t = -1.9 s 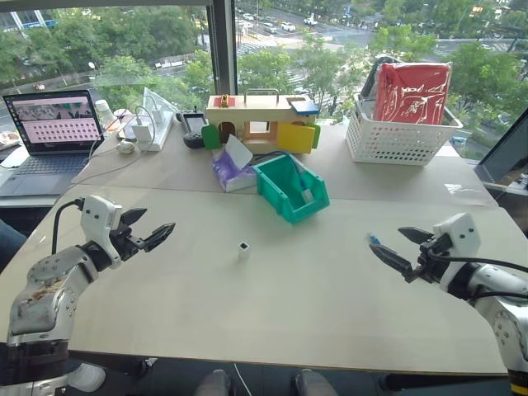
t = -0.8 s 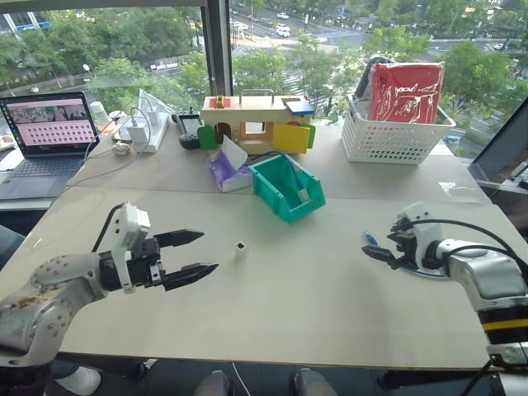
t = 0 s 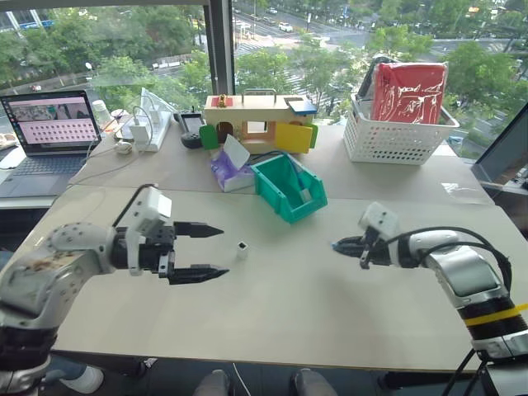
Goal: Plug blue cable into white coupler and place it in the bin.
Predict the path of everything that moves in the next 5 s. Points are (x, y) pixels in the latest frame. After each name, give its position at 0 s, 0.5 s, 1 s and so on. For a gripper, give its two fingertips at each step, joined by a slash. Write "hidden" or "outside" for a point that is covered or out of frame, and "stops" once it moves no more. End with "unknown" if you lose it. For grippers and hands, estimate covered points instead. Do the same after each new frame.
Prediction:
blue cable: (376, 255) (343, 279) (344, 278) (346, 278) (350, 274) (365, 258) (366, 255) (365, 255) (367, 252) stops
left gripper: (224, 232)/(230, 270) (264, 245)/(262, 286) (278, 256)/(277, 288) (291, 268)/(292, 289) (302, 278)/(304, 285) (321, 269)/(324, 276) (325, 267)/(328, 275) (325, 267)/(328, 275) (324, 267)/(329, 278) (301, 267)/(315, 288) (244, 256)/(267, 275)
right gripper: (335, 243)/(332, 247) (299, 275)/(298, 290) (323, 270)/(315, 291) (347, 265)/(333, 291) (359, 272)/(342, 298) (340, 272)/(332, 276) (331, 263)/(324, 264) (328, 256)/(322, 257) (335, 256)/(330, 258) (341, 256)/(336, 258) (341, 254)/(336, 256)

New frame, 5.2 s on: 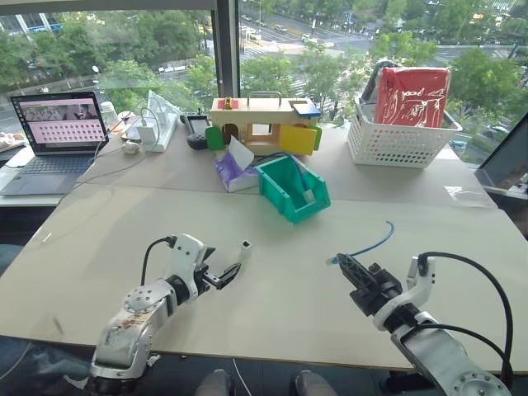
blue cable: (369, 247) (369, 244) (370, 234) (355, 226) (339, 226) (325, 226) (319, 223) (311, 219) (308, 218) (318, 209) (335, 158)
white coupler: (244, 250) (244, 250) (264, 254) (285, 258) (292, 263) (297, 266) (295, 266) (294, 266) (294, 269) (299, 259) (316, 204)
left gripper: (216, 248)/(241, 263) (233, 244)/(256, 258) (262, 252)/(273, 260) (284, 258)/(292, 265) (291, 263)/(298, 270) (296, 266)/(303, 275) (294, 266)/(302, 274) (293, 266)/(300, 276) (292, 270)/(300, 279) (282, 260)/(296, 273) (259, 222)/(283, 240)
right gripper: (341, 253)/(336, 255) (342, 249)/(337, 251) (342, 240)/(337, 242) (329, 238)/(324, 241) (317, 244)/(312, 247) (307, 248)/(301, 252) (305, 248)/(299, 252) (301, 251)/(295, 255) (300, 254)/(295, 258) (307, 243)/(301, 246) (324, 186)/(318, 190)

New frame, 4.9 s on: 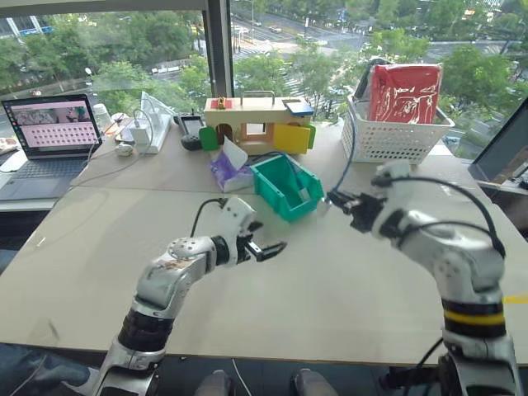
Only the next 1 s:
blue cable: (348, 161) (284, 146) (274, 167)
white coupler: (323, 207) (288, 193) hidden
left gripper: (263, 224)/(286, 243) (243, 215)/(269, 230) (212, 186)/(242, 199)
right gripper: (332, 191)/(326, 194) (293, 168)/(287, 172) (327, 132)/(302, 147)

